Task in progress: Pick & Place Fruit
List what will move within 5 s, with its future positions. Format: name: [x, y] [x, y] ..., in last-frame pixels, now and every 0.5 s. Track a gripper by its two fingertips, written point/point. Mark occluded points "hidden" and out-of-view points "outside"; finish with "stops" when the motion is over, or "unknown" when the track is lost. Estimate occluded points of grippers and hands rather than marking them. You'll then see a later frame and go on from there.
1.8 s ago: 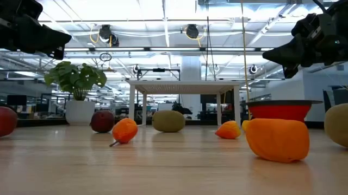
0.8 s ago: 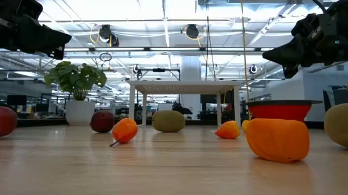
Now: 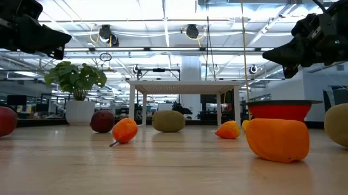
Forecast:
robot's left gripper: [70, 39]/[69, 38] [70, 39]/[69, 38] [70, 39]/[69, 38] [70, 38]/[69, 38] [71, 32]/[70, 32] [71, 30]/[70, 29] [74, 32]/[72, 31] stops
robot's right gripper: [263, 55]/[263, 55] [263, 55]/[263, 55] [263, 56]/[263, 56] [263, 55]/[263, 55] [262, 36]/[262, 36] [266, 23]/[266, 23] [263, 34]/[263, 34] [273, 59]/[273, 59] [278, 86]/[278, 86] [277, 89]/[278, 89] [262, 85]/[270, 87]

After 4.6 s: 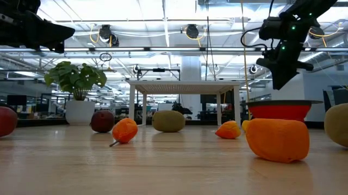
red and gray collapsible colander: [281, 115] [281, 115] [281, 115] [281, 115] [281, 115] [281, 115] [283, 112] [283, 100] [259, 58] [235, 51] [210, 44]
robot's left gripper: [74, 32]/[73, 31] [74, 32]/[73, 32] [74, 32]/[73, 32] [74, 32]/[73, 32] [74, 32]/[73, 32] [74, 32]/[73, 31] [73, 32]/[72, 31] [73, 31]/[72, 31] [73, 10]/[72, 9] outside outside
robot's right gripper: [273, 88]/[276, 88] [258, 84]/[266, 86] [259, 83]/[262, 87] [269, 87]/[270, 89] [284, 93]/[285, 92] [290, 108]/[291, 106] [288, 108]/[288, 108] [278, 89]/[279, 89] [258, 49]/[259, 49] [244, 41]/[244, 41] [229, 43]/[228, 43]

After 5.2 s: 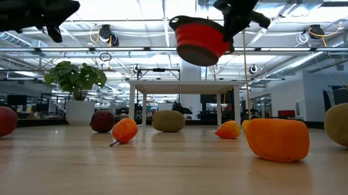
red and gray collapsible colander: [201, 41] [195, 36] [196, 37] [198, 35] [197, 32] [191, 25] [189, 22] [187, 22] [179, 22] [173, 26] [166, 34]
robot's left gripper: [80, 5]/[79, 4] outside outside outside [160, 5]/[157, 12] [160, 13]/[153, 22] [164, 21]/[156, 30] [161, 28]/[160, 29] [152, 35]/[152, 36] [148, 39]/[148, 39] [142, 45]/[141, 45]
robot's right gripper: [224, 41]/[223, 41] [219, 38]/[219, 38] [226, 39]/[225, 38] [230, 36]/[229, 36] [231, 36]/[230, 36] [225, 31]/[224, 30] [223, 27]/[222, 27] [223, 26]/[223, 26] [212, 22]/[208, 19] [214, 25]/[207, 19] [218, 22]/[214, 17]

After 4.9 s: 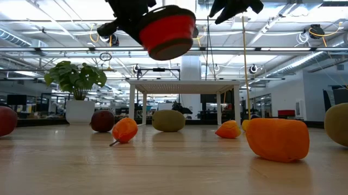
red and gray collapsible colander: [166, 33] [164, 40] [165, 50] [160, 59] [158, 62] [157, 65] [157, 67] stops
robot's left gripper: [143, 44]/[142, 44] [140, 47]/[140, 47] [141, 55]/[140, 55] [138, 62]/[138, 62] [134, 64]/[134, 64] [133, 68]/[132, 68] [134, 68]/[131, 69] [140, 65]/[137, 66] [138, 67]/[136, 69] stops
robot's right gripper: [217, 23]/[211, 17] [226, 17]/[226, 17] [232, 18]/[232, 18] [241, 23]/[241, 23] [241, 23]/[241, 23] [241, 23]/[241, 23] [239, 21]/[239, 21] stops

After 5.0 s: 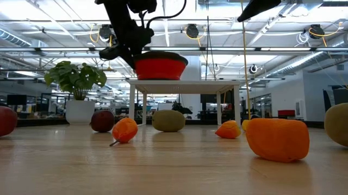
robot's left gripper: [140, 66]/[135, 69] [141, 59]/[133, 66] [135, 54]/[128, 63] [121, 56]/[115, 64] [107, 65]/[99, 69] [97, 62]/[83, 58] [137, 38]/[131, 25] outside outside outside [176, 9]/outside
robot's right gripper: [239, 21]/[239, 21] [239, 21]/[239, 21] [239, 21]/[239, 21] [239, 21]/[239, 21] [239, 21]/[239, 21] [246, 23]/[246, 23] [266, 21]/[266, 21] [276, 18]/[276, 18] [276, 18]/[276, 18] [275, 13]/[275, 13] [279, 18]/[279, 18]

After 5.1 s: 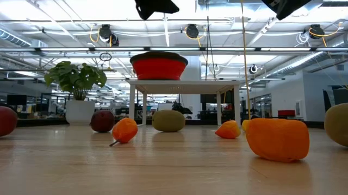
robot's left gripper: [176, 13]/outside [152, 17]/outside [115, 24]/[104, 8] [93, 32]/[79, 19] [82, 42]/[67, 31] [75, 53]/[59, 45] [75, 54]/[59, 46] [75, 54]/[59, 46] [77, 56]/[62, 46] [80, 57]/[68, 49] [81, 57]/[69, 51]
robot's right gripper: [280, 20]/[280, 20] [281, 16]/[281, 16] [287, 23]/[287, 23] [306, 30]/[306, 30] [339, 32]/[339, 32] outside outside outside outside outside outside

